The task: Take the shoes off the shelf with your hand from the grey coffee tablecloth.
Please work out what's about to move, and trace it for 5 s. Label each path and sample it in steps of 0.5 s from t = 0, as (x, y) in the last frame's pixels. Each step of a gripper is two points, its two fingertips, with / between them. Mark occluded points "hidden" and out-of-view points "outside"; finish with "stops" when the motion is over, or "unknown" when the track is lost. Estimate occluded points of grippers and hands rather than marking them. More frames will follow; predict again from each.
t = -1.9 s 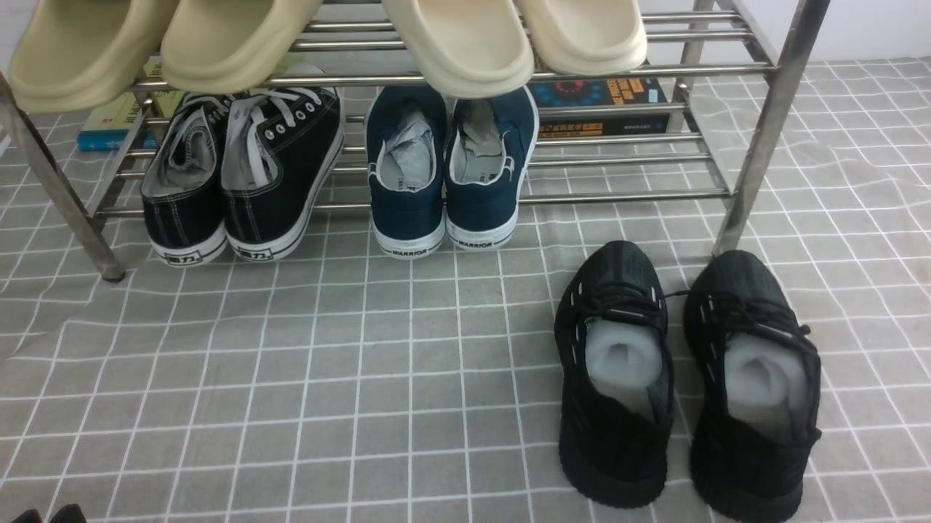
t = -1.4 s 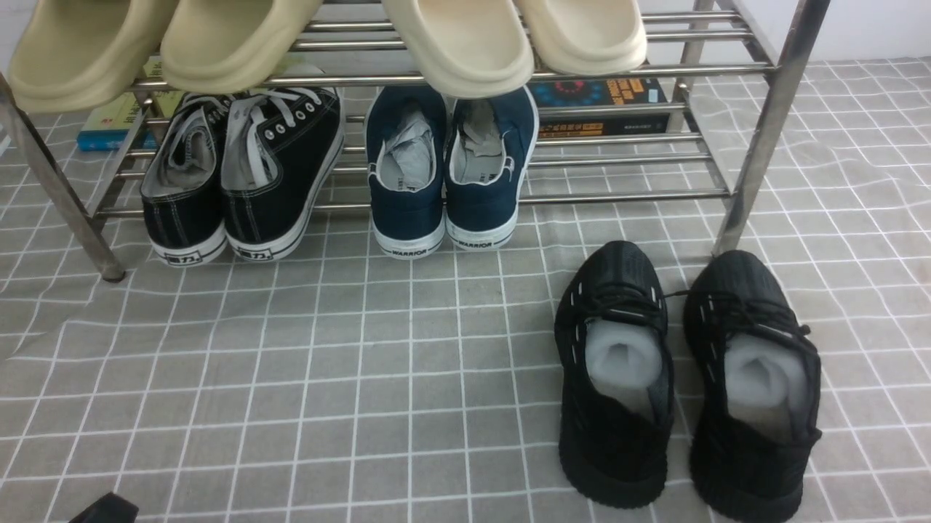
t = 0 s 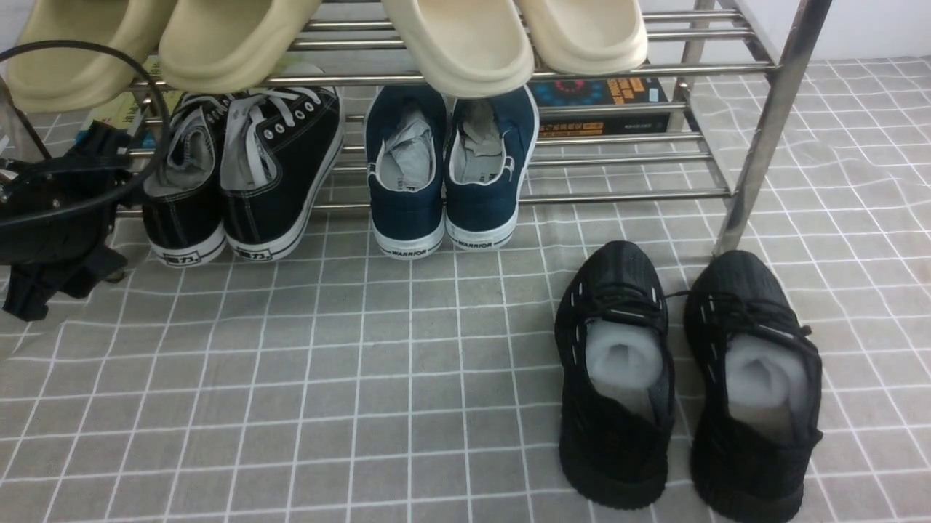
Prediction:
black canvas sneaker with white laces: (192, 174) (192, 174) (186, 180) (161, 218) (121, 294) (124, 364) (124, 382) stops
black canvas sneaker with white laces: (281, 166) (281, 166) (283, 166) (285, 166) (285, 166) (285, 166) (285, 166) (285, 166) (282, 167) (267, 215) (255, 295)
robot's left gripper: (118, 250)/(144, 196) (134, 237)/(151, 185) (153, 236)/(158, 223) (107, 275)/(110, 271) (23, 351)/(27, 348) (46, 432)/(53, 426) outside/(44, 347) (175, 204)/(215, 165) (219, 227)/(250, 189) (242, 266)/(244, 264) (180, 383)/(183, 381)

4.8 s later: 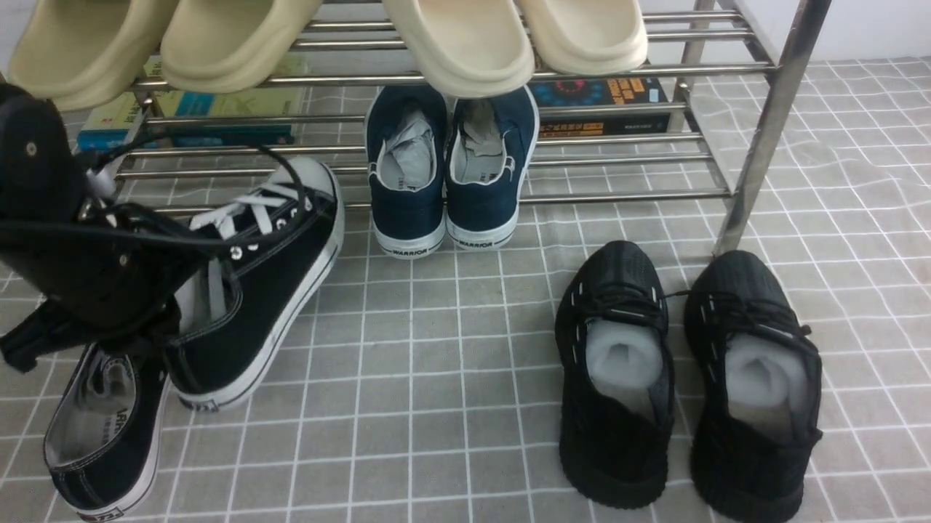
black canvas sneaker with white laces: (252, 285) (259, 309) (244, 336) (234, 381) (235, 383) stops
robot's left gripper: (170, 342)/(173, 340) (188, 390)/(191, 388) (162, 409)/(165, 408) (155, 429)/(160, 427) (107, 356)/(155, 335) (63, 405)/(64, 405) (71, 422)/(72, 422) (46, 498)/(49, 498) outside outside outside

